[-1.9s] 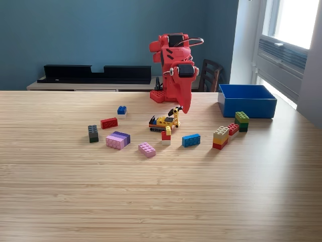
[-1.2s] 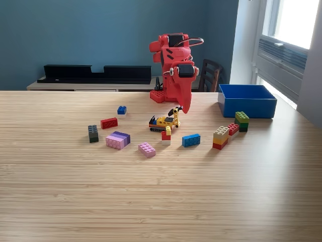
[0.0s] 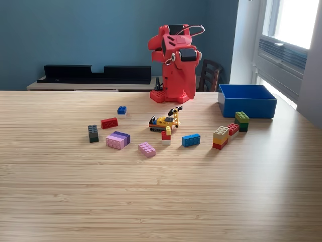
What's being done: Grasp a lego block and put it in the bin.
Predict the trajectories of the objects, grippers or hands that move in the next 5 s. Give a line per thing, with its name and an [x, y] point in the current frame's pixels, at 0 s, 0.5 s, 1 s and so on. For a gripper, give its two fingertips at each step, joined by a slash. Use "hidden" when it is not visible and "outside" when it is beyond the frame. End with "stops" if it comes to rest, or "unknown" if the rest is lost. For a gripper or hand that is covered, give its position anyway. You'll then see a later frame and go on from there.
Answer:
light blue lego brick: [191, 140] [191, 140] [191, 140] [191, 140] [191, 140] [191, 140] [191, 140] [191, 140] [191, 140] [191, 139] [191, 130]
gripper: [192, 101]/[192, 100] [198, 85]/[199, 83] [197, 96]/[200, 93] [194, 97]/[197, 94] [191, 93]/[193, 88] [192, 97]/[193, 93] [187, 108]/[188, 108] [186, 125]/[189, 130] [187, 134]/[189, 141] [189, 142]/[192, 150] [192, 147]/[193, 148]

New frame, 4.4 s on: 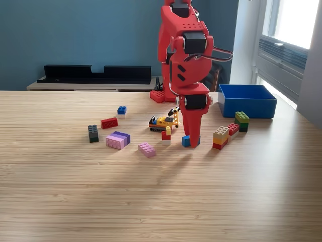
light blue lego brick: [191, 140] [191, 132] [192, 124] [202, 109] [245, 76] [250, 75] hidden hidden hidden hidden hidden
gripper: [189, 141]/[192, 149] [191, 147]/[192, 148] [191, 141]/[191, 143] [199, 113]/[200, 114] [248, 79]/[250, 79] [249, 79]/[251, 79] [249, 79]/[268, 82] [248, 80]/[248, 80] [216, 87]/[216, 87] [208, 88]/[208, 88] [202, 85]/[202, 85]

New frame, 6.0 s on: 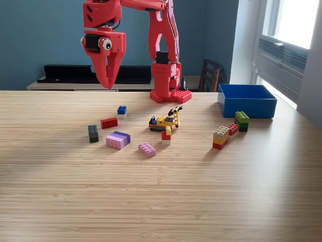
blue and white lego stack: [122, 112] [122, 112] [122, 112] [122, 112] [122, 112] [122, 112] [122, 112] [121, 112] [128, 111] [124, 104] [169, 94]
gripper: [108, 89]/[108, 89] [94, 85]/[94, 85] [106, 96]/[101, 98] [115, 90]/[103, 92] [125, 99]/[114, 101] [125, 104]/[113, 106] [125, 110]/[111, 112] [124, 113]/[110, 114] [127, 115]/[122, 116] [122, 108]/[118, 108] [141, 67]/[138, 67]

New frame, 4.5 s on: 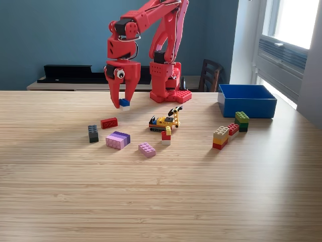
blue and white lego stack: [124, 104] [169, 94] [213, 84] [244, 78] hidden hidden hidden hidden hidden hidden hidden
gripper: [122, 108]/[118, 108] [141, 67]/[138, 67] [211, 81]/[214, 82] [240, 83]/[244, 84] [241, 83]/[259, 88] [240, 84]/[242, 85] [216, 88]/[216, 88] [202, 89]/[202, 89] [186, 85]/[186, 85] [135, 80]/[135, 80] [120, 92]/[120, 92]

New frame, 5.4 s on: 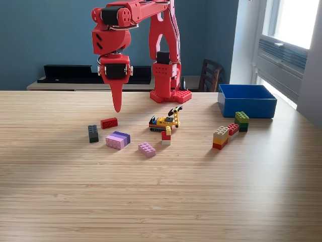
red lego brick: [109, 123] [109, 123] [109, 123] [109, 123] [109, 123] [108, 123] [134, 102] [177, 84] [229, 76] [248, 79] [254, 88]
gripper: [117, 111]/[117, 112] [117, 113]/[118, 121] [111, 108]/[111, 114] [107, 115]/[107, 121] [109, 127]/[109, 132] [110, 129]/[109, 130] [132, 106]/[131, 107] [176, 84]/[175, 84] [229, 80]/[230, 80] [254, 73]/[256, 74] [255, 72]/[263, 73]

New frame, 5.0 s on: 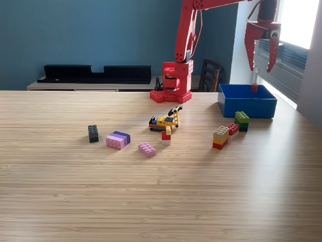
red lego brick: [254, 88] hidden [248, 101] stops
gripper: [255, 72]/[263, 73] [254, 73]/[270, 75] [236, 82]/[236, 82] [203, 87]/[203, 87] [197, 87]/[197, 87] [180, 86]/[180, 86] [117, 74]/[117, 74] [107, 94]/[103, 94] [99, 107]/[78, 106] [97, 112]/[77, 110] [110, 127]/[91, 129]

